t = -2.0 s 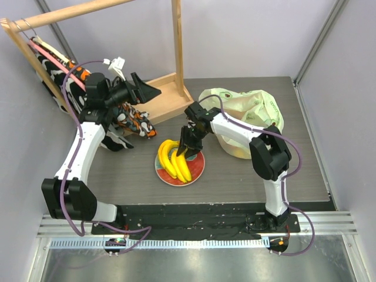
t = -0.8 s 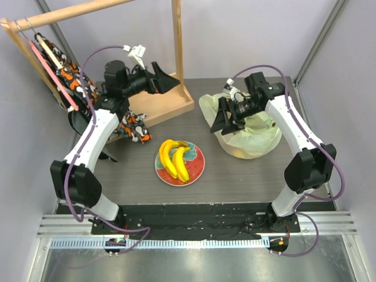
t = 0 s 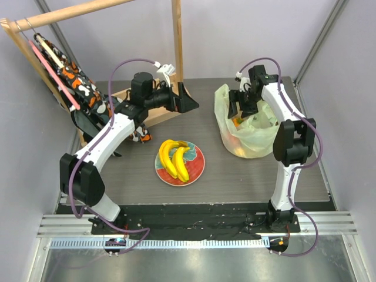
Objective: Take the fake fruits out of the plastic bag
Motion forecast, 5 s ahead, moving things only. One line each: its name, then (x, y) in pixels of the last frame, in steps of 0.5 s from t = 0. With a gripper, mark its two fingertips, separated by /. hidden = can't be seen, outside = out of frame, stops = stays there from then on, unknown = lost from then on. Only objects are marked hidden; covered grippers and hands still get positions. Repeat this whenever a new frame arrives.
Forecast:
pale green plastic bag: (247, 123) (247, 123) (248, 122) (250, 123) (251, 122) (256, 123) (257, 120) (257, 120) (257, 120) (256, 121) (255, 124)
orange persimmon with green leaves: (237, 122) (239, 122) (241, 122) (240, 122) (243, 121) (247, 123) (210, 160) (197, 153) (190, 153) stops
robot's left gripper: (185, 101)/(198, 104) (186, 105)/(198, 107) (184, 104)/(196, 108) (180, 115)/(193, 120) (179, 116)/(192, 122) (172, 104)/(185, 111) (145, 91)/(160, 95) (135, 91)/(151, 95) (137, 91)/(151, 94) (141, 91)/(155, 94) (186, 97)/(199, 105)
robot's right gripper: (229, 118)/(241, 117) (230, 117)/(242, 117) (236, 120)/(248, 118) (230, 125)/(246, 124) (235, 122)/(246, 120) (246, 123)/(258, 115) (210, 165)/(211, 150) (195, 157)/(196, 143) (189, 159)/(190, 146) (196, 156)/(199, 135) (238, 106)/(247, 100)

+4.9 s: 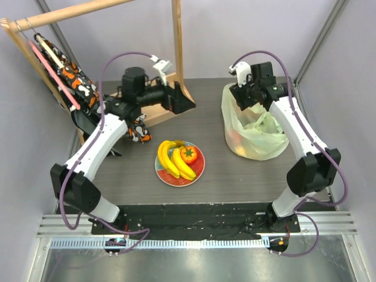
pale green plastic bag: (255, 123) (254, 125) (253, 126) (252, 126) (251, 131) (251, 140) (252, 145) (255, 146) (257, 145) stops
small ribbed orange pumpkin: (234, 139) (237, 138) (237, 138) (235, 140) (237, 144) (242, 151) (247, 155) stops
yellow mango-like fruit: (240, 150) hidden hidden hidden (242, 157) (247, 167) (254, 172) (256, 173) (256, 173) (256, 173) hidden
robot's left gripper: (183, 97)/(195, 104) (217, 116)/(228, 127) (212, 118)/(222, 131) (208, 119)/(218, 133) (207, 122)/(217, 136) stops
robot's right gripper: (237, 105)/(246, 98) (242, 147)/(250, 142) (240, 134)/(248, 129) (240, 124)/(247, 119) (231, 136)/(244, 128) (231, 152)/(242, 144) (238, 159)/(242, 155) (237, 137)/(240, 132) (244, 155)/(252, 145) (245, 163)/(253, 153) (243, 163)/(250, 153)

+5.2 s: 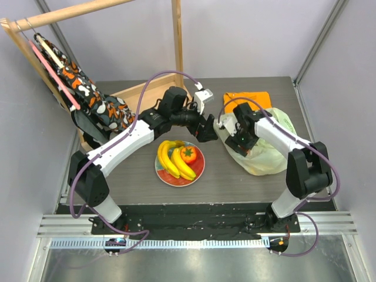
pale green plastic bag: (257, 142) (271, 137) (277, 138) (271, 144) (270, 146) (272, 140) (273, 136) (277, 142) (275, 144) (273, 144) (277, 145)
small ribbed orange pumpkin: (247, 151) (259, 138) (259, 141) (253, 145) (254, 146) (256, 146) (258, 146) (259, 148) (256, 147) (253, 145) (257, 139)
robot's right gripper: (242, 156)/(250, 146) (253, 140)/(261, 127) (255, 143)/(262, 131) (245, 148)/(256, 132) (249, 142)/(261, 135) (247, 148)/(257, 144) (254, 135)/(259, 131) (252, 147)/(261, 141) (246, 148)/(261, 139) (243, 152)/(254, 146) (245, 142)/(254, 129)

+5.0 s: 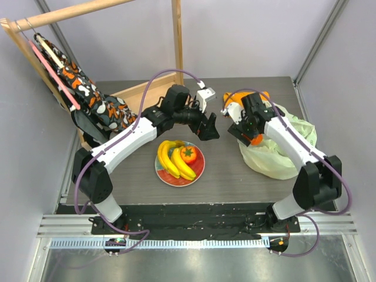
pale green plastic bag: (277, 145) (278, 146) (278, 145) (279, 140) (279, 140) (279, 141) (278, 142) (277, 143) (277, 145) (276, 146) (269, 148)
small ribbed orange pumpkin: (256, 139) (271, 138) (231, 147) (209, 156) (201, 162) (196, 165) stops
robot's left gripper: (209, 123)/(219, 136) (205, 120)/(216, 133) (183, 106)/(196, 118) (172, 107)/(186, 118) (167, 109)/(181, 119) (168, 111)/(182, 122) (169, 112)/(183, 121) (200, 110)/(210, 124) (232, 130)/(248, 142) (245, 138)/(262, 143) (236, 147)/(236, 147)
robot's right gripper: (245, 142)/(254, 129) (262, 142)/(270, 126) (222, 153)/(225, 139) (195, 163)/(199, 156) (191, 166)/(197, 159) (188, 170)/(197, 160) (199, 162)/(207, 150) (256, 126)/(266, 122) (262, 166)/(272, 157) (263, 179)/(273, 166) (266, 154)/(273, 143)

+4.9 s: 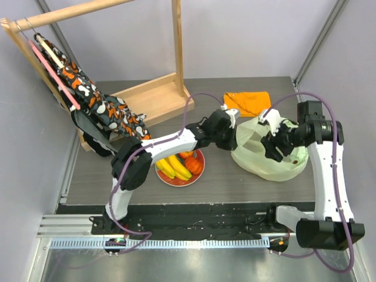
pale green plastic bag: (271, 149) (259, 141) (258, 116) (249, 133) (246, 139) (248, 149) (249, 147) (247, 140) (247, 136) (248, 133) (253, 148)
round green fruit: hidden hidden (247, 120) (238, 140) (236, 147) hidden (241, 150) (239, 147) hidden hidden (245, 151)
yellow mango-like fruit: hidden hidden (243, 123) hidden (229, 151) (234, 157) (234, 156) (233, 152) (245, 155) (239, 151) (234, 167)
robot's left gripper: (237, 148)/(237, 148) (233, 135)/(233, 135) (238, 118)/(238, 118) (222, 145)/(225, 146) (219, 147)/(221, 148) (220, 146)/(222, 147) (218, 148)/(221, 149) (219, 148)/(221, 148) (220, 148)/(222, 149) (219, 147)/(221, 148) (224, 126)/(225, 126)
robot's right gripper: (266, 156)/(274, 144) (264, 159)/(270, 153) (280, 131)/(289, 126) (263, 155)/(271, 149) (241, 153)/(244, 149) (249, 180)/(251, 174) (242, 155)/(249, 147) (238, 148)/(248, 141) (232, 147)/(246, 139) (237, 138)/(247, 130) (241, 160)/(248, 150)

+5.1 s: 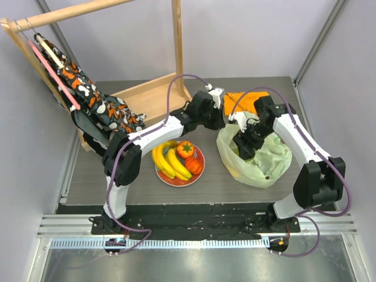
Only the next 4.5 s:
pale green plastic bag: (254, 152) (254, 155) (254, 155) (253, 153) (253, 153) (253, 154) (254, 155) (255, 155) (257, 154) (246, 161)
round green fruit: (245, 153) (235, 128) (202, 141) (179, 147) (178, 147) stops
yellow mango-like fruit: (234, 172) (233, 173) (233, 173) (233, 173) (233, 173) (233, 173) (233, 173) (233, 173) hidden (222, 164)
robot's left gripper: (224, 125)/(225, 126) (210, 114)/(224, 118) (175, 90)/(192, 94) (151, 94)/(168, 95) (149, 94)/(166, 94) (154, 92)/(169, 93) (186, 105)/(198, 109) (230, 138)/(232, 155) (243, 172)/(241, 177) (217, 190)/(217, 190)
robot's right gripper: (241, 159)/(247, 148) (229, 132)/(237, 119) (198, 148)/(202, 136) (174, 155)/(176, 143) (171, 154)/(175, 140) (178, 148)/(184, 131) (241, 141)/(247, 135) (248, 158)/(253, 156) (248, 159)/(251, 158) (255, 156)/(258, 155)

